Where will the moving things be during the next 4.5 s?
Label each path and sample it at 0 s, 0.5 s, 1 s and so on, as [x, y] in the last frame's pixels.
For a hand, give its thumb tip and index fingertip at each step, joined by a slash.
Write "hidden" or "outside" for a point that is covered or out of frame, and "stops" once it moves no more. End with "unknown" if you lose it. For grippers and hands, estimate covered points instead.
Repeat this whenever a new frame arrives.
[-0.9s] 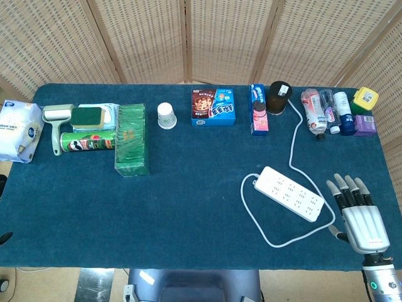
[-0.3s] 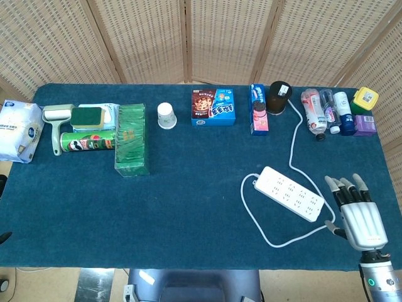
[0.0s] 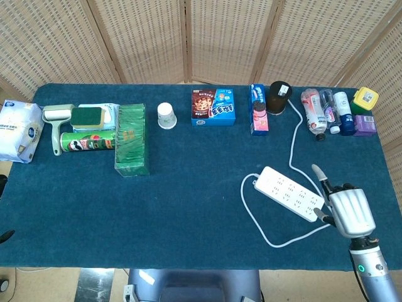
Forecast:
right robot hand: [315, 209]/[313, 165] [288, 191]/[276, 171] [273, 191]/[263, 176] [275, 191]/[266, 178] [276, 192]/[268, 179] [278, 191]/[269, 179] [277, 192]/[269, 179] [277, 192]/[269, 180] [279, 184]/[270, 167] [304, 210]/[297, 173]

